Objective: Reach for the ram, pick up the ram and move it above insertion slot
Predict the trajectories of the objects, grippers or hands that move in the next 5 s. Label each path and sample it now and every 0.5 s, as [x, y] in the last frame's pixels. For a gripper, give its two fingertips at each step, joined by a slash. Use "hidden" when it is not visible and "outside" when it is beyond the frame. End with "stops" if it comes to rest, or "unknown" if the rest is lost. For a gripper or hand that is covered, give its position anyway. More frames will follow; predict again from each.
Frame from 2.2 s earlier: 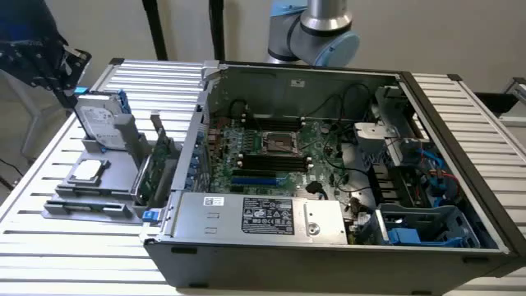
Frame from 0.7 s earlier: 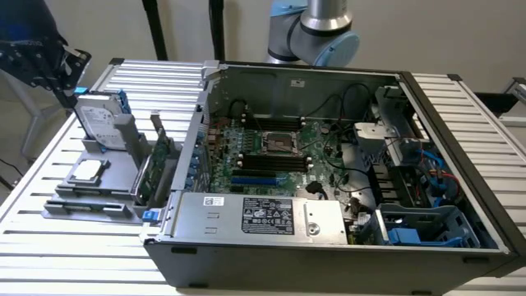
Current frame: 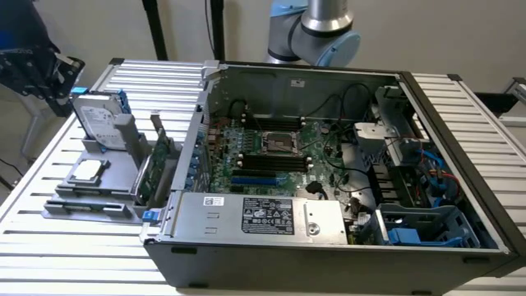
gripper: [66, 113]/[66, 113] [59, 123]/[58, 123] [52, 133]/[52, 133] [46, 140]/[46, 140] stops

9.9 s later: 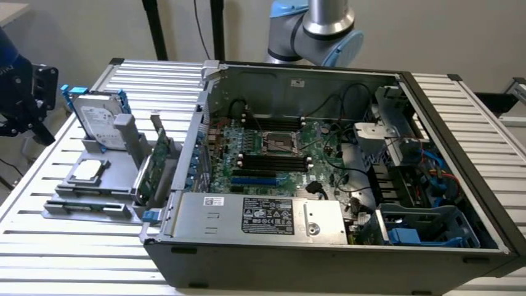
gripper: [49, 142]/[49, 142] [50, 142]/[49, 142] [50, 142]/[50, 143] [51, 143]/[50, 144] [51, 144]/[51, 144] [51, 145]/[51, 145] [50, 145]/[49, 145] [49, 144]/[49, 145] [52, 141]/[47, 149] [56, 139]/[47, 157] [59, 144]/[50, 161]

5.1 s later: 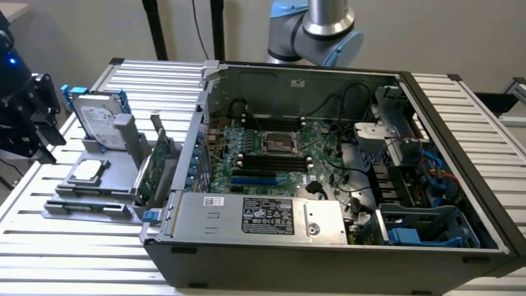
gripper: [60, 145]/[51, 162] [62, 150]/[53, 167] [64, 154]/[55, 172] [66, 159]/[58, 176] [68, 164]/[60, 181] [70, 168]/[62, 185] [72, 172]/[65, 189] [74, 176]/[67, 193] [77, 179]/[69, 197] [79, 183]/[72, 200] [82, 186]/[74, 203]

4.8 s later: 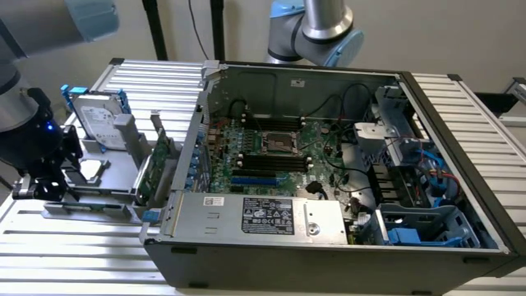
gripper: [80, 185]/[73, 202] [83, 188]/[76, 205] [85, 191]/[78, 208] [88, 194]/[81, 210] [90, 196]/[84, 213] [92, 198]/[86, 215] [93, 199]/[87, 215] [92, 205]/[90, 210] stops

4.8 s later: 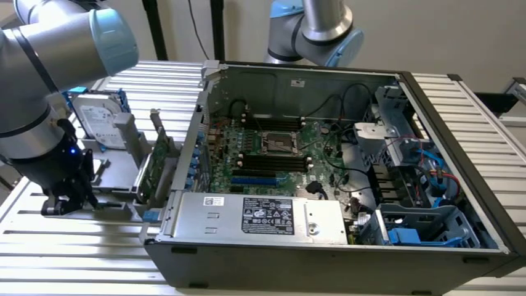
green RAM stick: [85, 206] [83, 203] [80, 199] [76, 193] [72, 186] [71, 178] [73, 169] [73, 160] [72, 151] [79, 143] [88, 136]
gripper: [91, 206]/[90, 208] [90, 205]/[89, 207] [88, 202]/[87, 203] [83, 196]/[83, 197] [78, 188]/[77, 190] [75, 180]/[74, 182] [77, 171]/[76, 173] [81, 162]/[81, 164] [84, 152]/[83, 153] [89, 141]/[88, 143] [99, 133]/[98, 135]

